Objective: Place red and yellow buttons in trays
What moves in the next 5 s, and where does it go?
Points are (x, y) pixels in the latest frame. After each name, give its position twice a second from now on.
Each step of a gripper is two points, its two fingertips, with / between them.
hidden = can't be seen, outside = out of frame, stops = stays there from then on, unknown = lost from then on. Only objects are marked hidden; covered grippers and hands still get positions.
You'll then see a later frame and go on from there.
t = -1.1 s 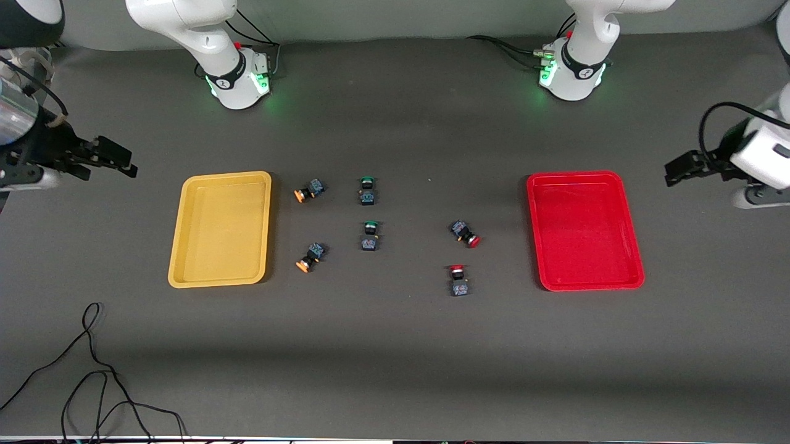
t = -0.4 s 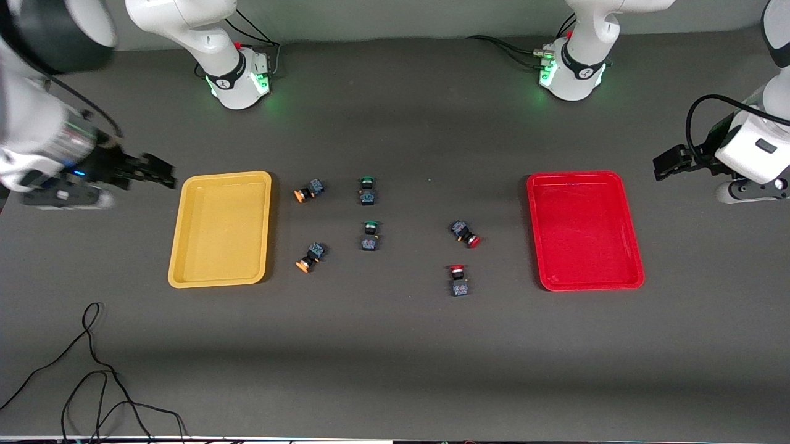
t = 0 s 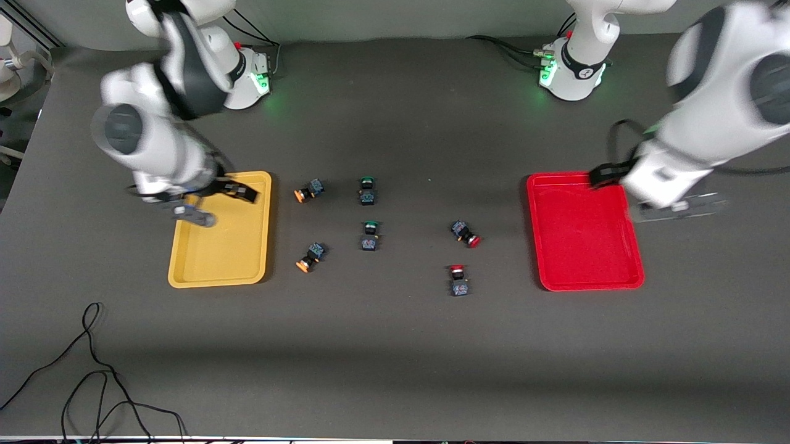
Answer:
yellow-capped push button: (309, 190) (309, 190) (307, 190) (278, 196) (250, 203) (225, 222) (222, 224) (222, 224) hidden hidden hidden
yellow-capped push button: (310, 257) (310, 257) (310, 257) (310, 257) (310, 257) (310, 257) (310, 257) (310, 257) (301, 257) (285, 259) (268, 259)
red-capped push button: (464, 233) (464, 233) (464, 233) (466, 234) (479, 229) (564, 175) (574, 182) (575, 197) (574, 205) stops
robot's left gripper: (595, 187)/(642, 180) (487, 218)/(523, 207) (461, 234)/(489, 219) (461, 239)/(482, 226) (468, 235)/(477, 229) (553, 193)/(565, 186) (612, 180)/(625, 175) (580, 206)/(591, 202) (571, 214)/(583, 209) (595, 199)/(633, 188) (579, 202)/(624, 191)
robot's right gripper: (217, 188)/(251, 200) (288, 179)/(311, 198) (299, 186)/(318, 203) (305, 191)/(314, 199) (238, 207)/(248, 215) (209, 219)/(225, 228) (207, 225)/(232, 240) (288, 242)/(314, 260) (305, 249)/(329, 266) (305, 257)/(316, 266) (255, 253)/(267, 263)

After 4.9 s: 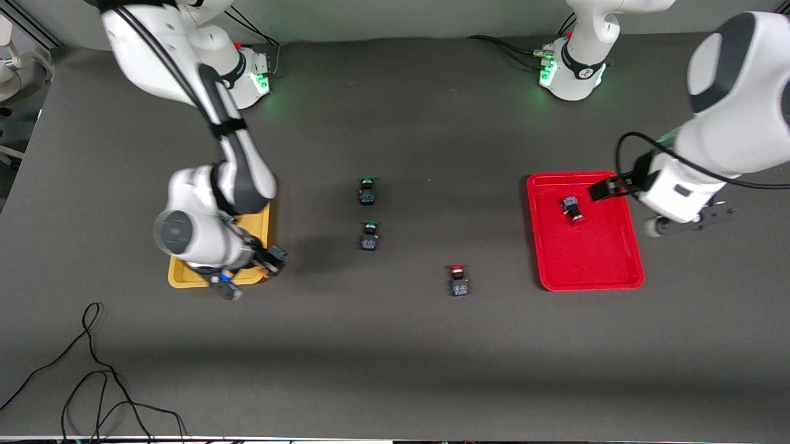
yellow-capped push button: (272, 260) (254, 252) (237, 244) stops
red-capped push button: (458, 281) (458, 281) (458, 281) hidden hidden (535, 222) (602, 204) (622, 222) (602, 249) stops
robot's left gripper: (594, 198)/(638, 187) (486, 238)/(526, 224) (449, 269)/(481, 258) (441, 275)/(470, 269) (447, 278)/(464, 276) (495, 259)/(508, 256) (604, 184)/(620, 181) (608, 212)/(621, 209) (593, 244)/(605, 241) (589, 243)/(615, 236) (626, 196)/(668, 185)
robot's right gripper: (268, 255)/(280, 264) (227, 248)/(239, 256) (233, 241)/(245, 248) (224, 244)/(248, 258) (178, 227)/(213, 233) (129, 185)/(169, 188) (114, 181)/(158, 183) (119, 168)/(165, 167) (120, 169)/(166, 165) (111, 168)/(157, 164) (94, 177)/(140, 175)

